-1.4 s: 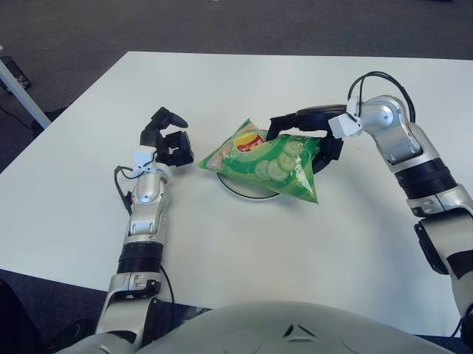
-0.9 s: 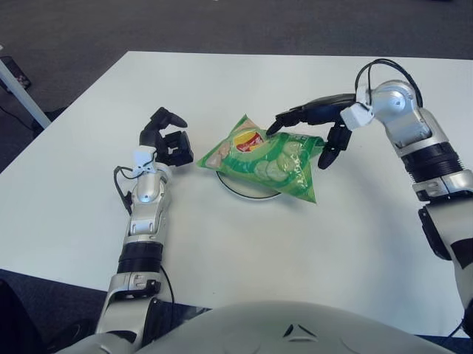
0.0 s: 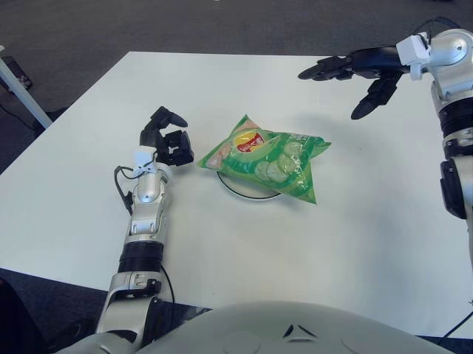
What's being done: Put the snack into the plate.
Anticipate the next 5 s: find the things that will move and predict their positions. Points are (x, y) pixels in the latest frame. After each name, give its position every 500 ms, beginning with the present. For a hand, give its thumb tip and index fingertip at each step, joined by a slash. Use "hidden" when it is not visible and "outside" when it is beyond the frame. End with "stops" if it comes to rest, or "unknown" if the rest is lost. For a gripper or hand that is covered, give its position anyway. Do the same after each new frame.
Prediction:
right robot hand: (353, 117)/(299, 77) (359, 94)/(324, 58) (360, 83)/(343, 53) (347, 114)/(343, 99) (354, 120)/(345, 128) (342, 136)/(334, 145) (345, 136)/(337, 145) (340, 139)/(332, 150) (335, 140)/(327, 153) (333, 139)/(324, 150) (332, 138)/(323, 149)

